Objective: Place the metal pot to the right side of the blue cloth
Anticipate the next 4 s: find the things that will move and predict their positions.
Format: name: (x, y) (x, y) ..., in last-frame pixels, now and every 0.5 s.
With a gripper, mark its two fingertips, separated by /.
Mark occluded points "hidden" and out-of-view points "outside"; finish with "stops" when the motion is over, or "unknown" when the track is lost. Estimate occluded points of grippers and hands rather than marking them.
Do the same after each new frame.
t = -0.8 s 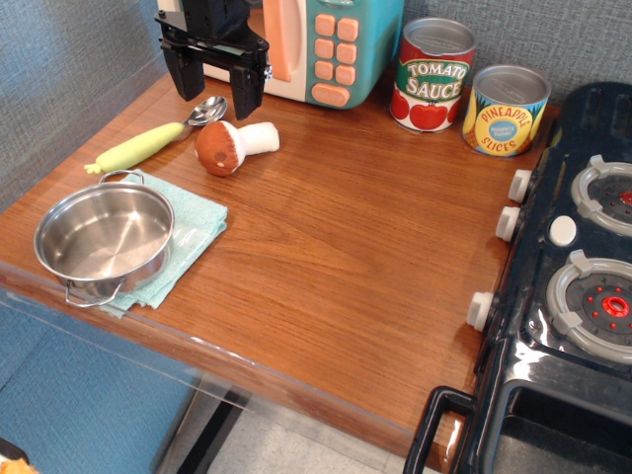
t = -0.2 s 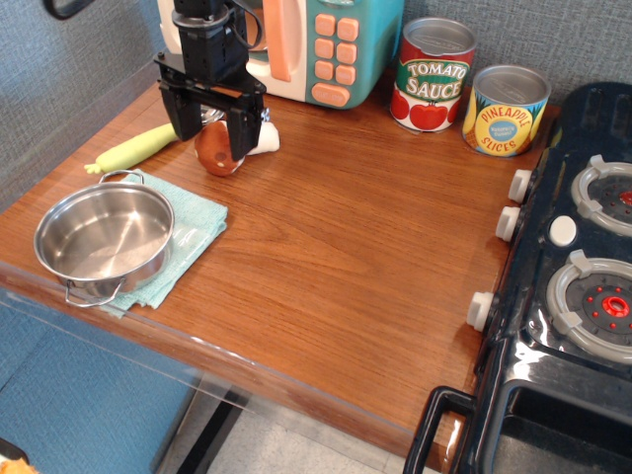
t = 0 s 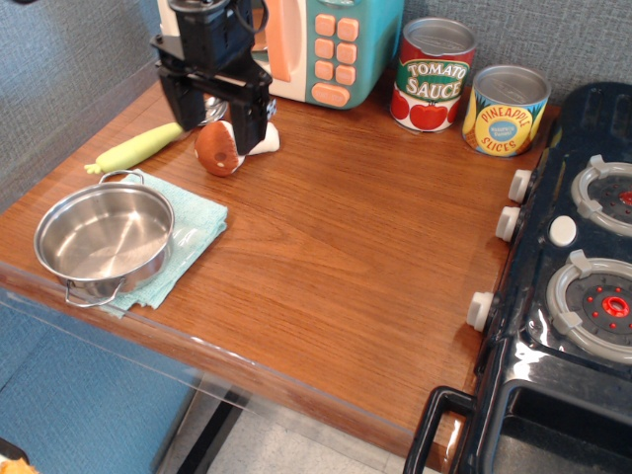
metal pot: (105, 240) (107, 234) (112, 228) (112, 229) (113, 229) (159, 249) (258, 293) (286, 275) (287, 275)
black robot gripper: (192, 128)/(246, 153) (181, 210)/(233, 239) (155, 248)/(215, 286) (155, 250)/(195, 276) (154, 253)/(174, 266) (191, 266)/(208, 280) (284, 325)/(298, 339) (311, 310)/(331, 328) (294, 272)/(341, 310)

